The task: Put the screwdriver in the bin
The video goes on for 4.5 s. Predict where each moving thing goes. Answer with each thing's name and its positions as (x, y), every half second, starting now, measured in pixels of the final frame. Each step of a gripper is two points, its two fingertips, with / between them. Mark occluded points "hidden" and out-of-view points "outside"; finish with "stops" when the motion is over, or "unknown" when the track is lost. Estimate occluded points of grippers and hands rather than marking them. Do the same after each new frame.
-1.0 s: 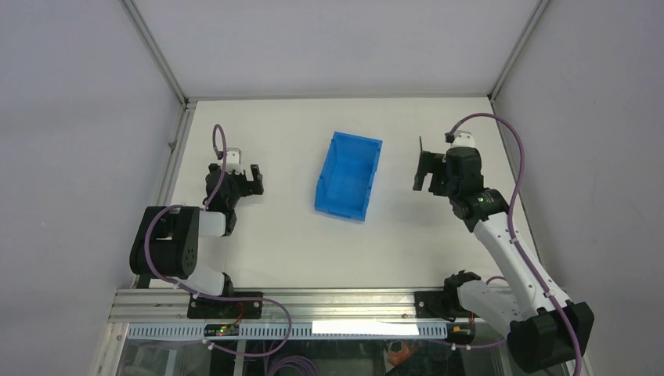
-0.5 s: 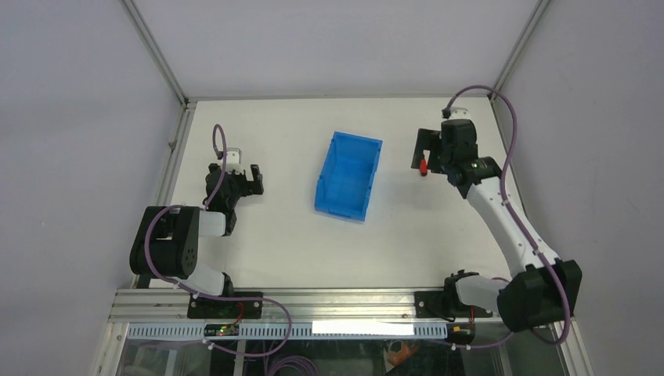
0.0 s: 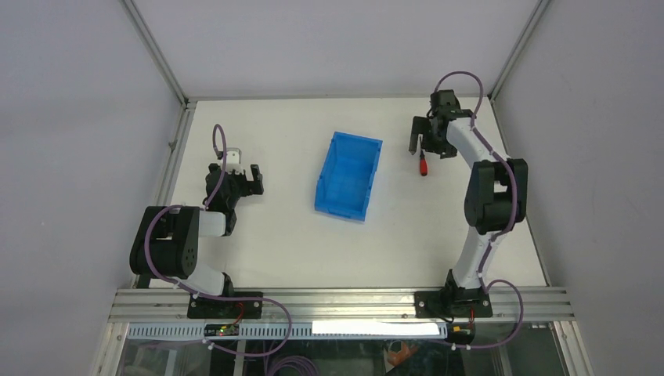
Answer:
red-handled screwdriver: (422, 156) (422, 156) (436, 133) (405, 105) (354, 126) (344, 166) (343, 182) stops
robot's right gripper: (414, 153)/(440, 156) (423, 167)/(424, 167) (436, 145)/(439, 146) (407, 121)/(411, 121) (353, 140)/(358, 139) (344, 177)/(348, 176) (340, 190)/(351, 190) (330, 147)/(358, 145) (392, 125)/(428, 126) (444, 131)/(480, 140)

